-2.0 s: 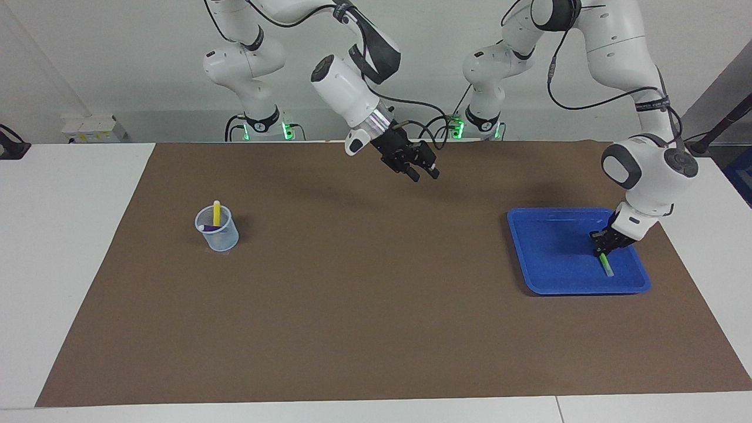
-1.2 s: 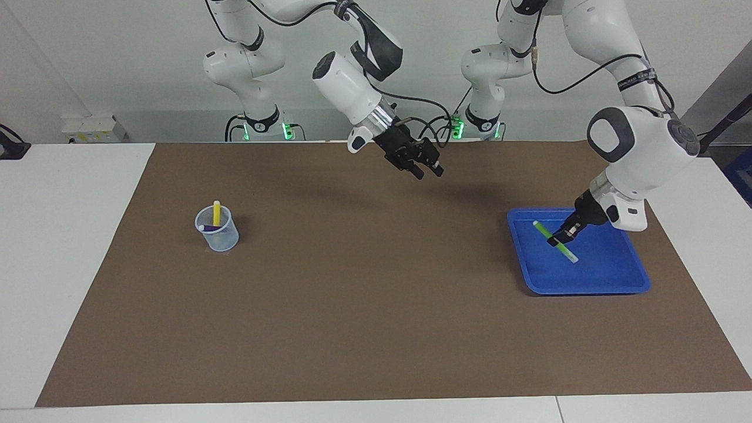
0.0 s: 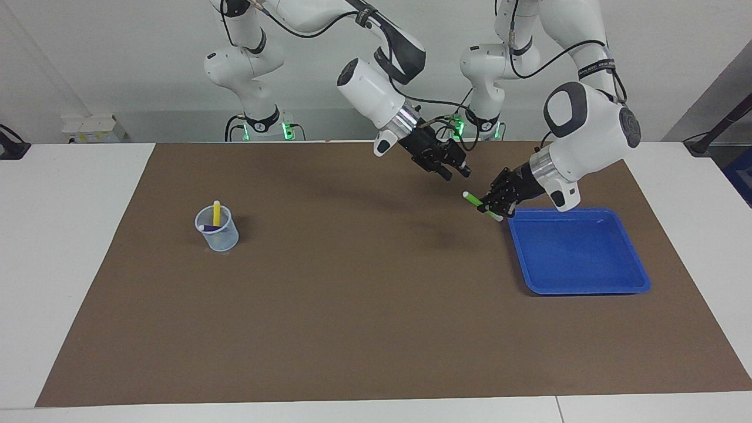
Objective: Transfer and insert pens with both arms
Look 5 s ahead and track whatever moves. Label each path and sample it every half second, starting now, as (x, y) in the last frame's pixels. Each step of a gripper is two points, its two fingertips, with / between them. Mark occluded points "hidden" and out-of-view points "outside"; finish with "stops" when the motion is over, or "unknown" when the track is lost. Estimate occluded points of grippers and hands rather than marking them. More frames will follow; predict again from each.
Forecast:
green pen: (483, 206) (470, 201) (469, 198) (469, 196) (470, 195) (468, 195) (459, 199) (441, 199) (403, 193) (341, 170) (248, 164)
robot's left gripper: (482, 211)/(482, 206) (469, 205)/(469, 200) (468, 201)/(468, 196) (468, 200)/(468, 195) (469, 200)/(470, 195) (467, 202)/(470, 188) (468, 205)/(478, 181) (494, 200)/(514, 187) (530, 196)/(560, 191) (567, 183)/(601, 178) (575, 166)/(610, 160)
robot's right gripper: (451, 178)/(469, 175) (454, 183)/(470, 180) (454, 189)/(466, 187) (455, 190)/(465, 187) (457, 190)/(462, 190) (457, 191)/(462, 190) (448, 196)/(453, 195) (435, 200)/(440, 198) (400, 195)/(406, 192) (338, 172)/(344, 170) (247, 163)/(253, 159)

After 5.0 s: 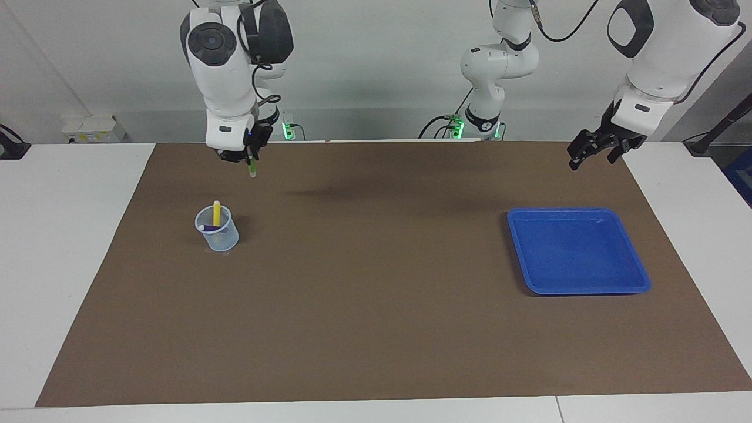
green pen: (250, 163) (227, 182) (213, 202) (213, 203) (213, 204) (216, 218) (218, 228) stops
robot's right gripper: (248, 162)/(254, 159) (211, 189)/(217, 186) (219, 200)/(225, 196) (220, 200)/(225, 197) (217, 197)/(223, 193) (221, 212)/(227, 208) (226, 215)/(232, 210) (219, 199)/(234, 187) (207, 176)/(239, 155) (201, 176)/(234, 155) (214, 170)/(246, 148)

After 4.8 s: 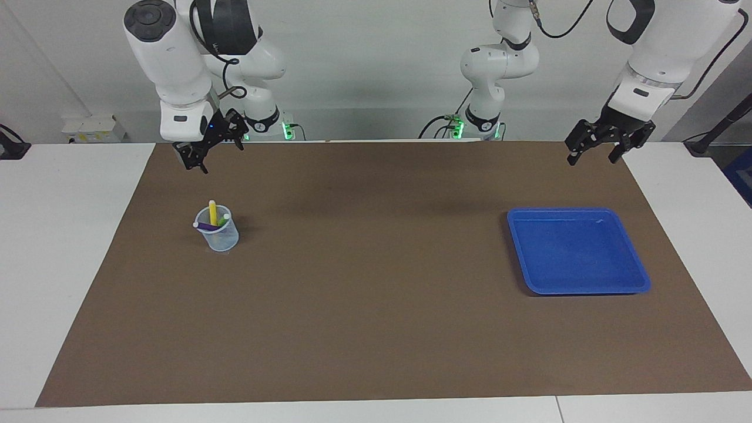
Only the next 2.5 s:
robot's right gripper: (206, 171)/(239, 149) (216, 169)/(249, 147) (194, 161)/(234, 145) (185, 165)/(227, 150) stops

